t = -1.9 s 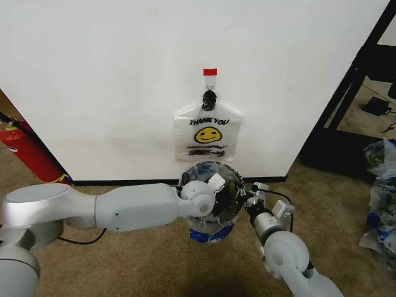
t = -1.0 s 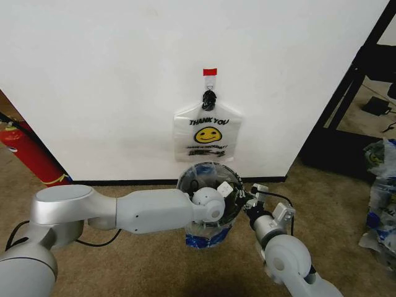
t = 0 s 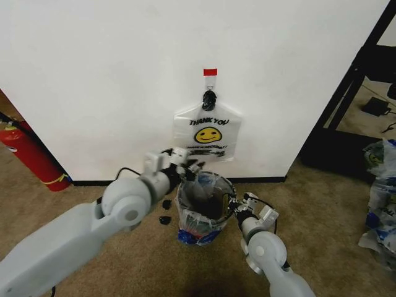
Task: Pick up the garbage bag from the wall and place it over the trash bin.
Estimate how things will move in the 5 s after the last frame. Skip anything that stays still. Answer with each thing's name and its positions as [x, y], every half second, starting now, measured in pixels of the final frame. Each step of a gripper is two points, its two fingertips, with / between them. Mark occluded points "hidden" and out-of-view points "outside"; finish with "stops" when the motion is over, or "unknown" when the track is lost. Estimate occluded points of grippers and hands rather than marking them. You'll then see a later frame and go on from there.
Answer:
translucent printed garbage bag: [204, 207] [198, 213] [198, 214] [197, 214] [196, 213] [197, 213] [197, 212] [195, 212] stops
red trash bin with black rim: [205, 206] [200, 212] stops
robot's left gripper: [193, 158]/[201, 160] [143, 160]/[165, 161] [127, 170]/[152, 166] [127, 172]/[152, 167] [125, 174]/[150, 169] [130, 179]/[156, 176] [132, 178]/[158, 175] [132, 179]/[159, 177] [132, 181]/[159, 179] [137, 185]/[163, 183] [141, 186]/[167, 185]
robot's right gripper: [231, 195]/[230, 195] [223, 198]/[223, 198] [224, 200]/[224, 200] [227, 203]/[221, 200] [230, 200]/[216, 194] [238, 210]/[221, 203] [236, 201]/[219, 196] [230, 193]/[212, 203] [223, 188]/[208, 201] [246, 189]/[235, 188] [232, 194]/[224, 190]

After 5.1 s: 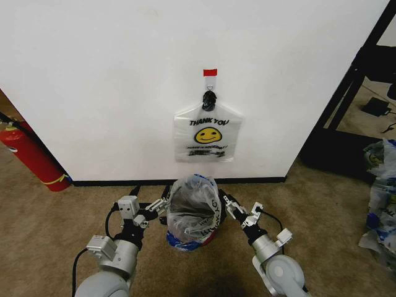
translucent printed garbage bag: [194, 212] [194, 212] [194, 212] [201, 212] [202, 212] [202, 212] [201, 212] stops
robot's left gripper: [141, 185]/[167, 184] [141, 184]/[167, 184] [141, 184]/[167, 183] [149, 188]/[175, 189] [152, 189]/[178, 190] [151, 190]/[177, 192] [153, 193]/[179, 194] [154, 195]/[180, 197] [156, 195]/[182, 196] [150, 191]/[176, 191] [114, 190]/[142, 190]
robot's right gripper: [230, 195]/[223, 191] [221, 199]/[217, 196] [218, 200]/[218, 200] [233, 200]/[233, 200] [241, 205]/[241, 205] [233, 205]/[233, 205] [227, 211]/[227, 211] [226, 219]/[226, 219] [231, 212]/[228, 211] [255, 201]/[241, 200] [297, 194]/[267, 195]

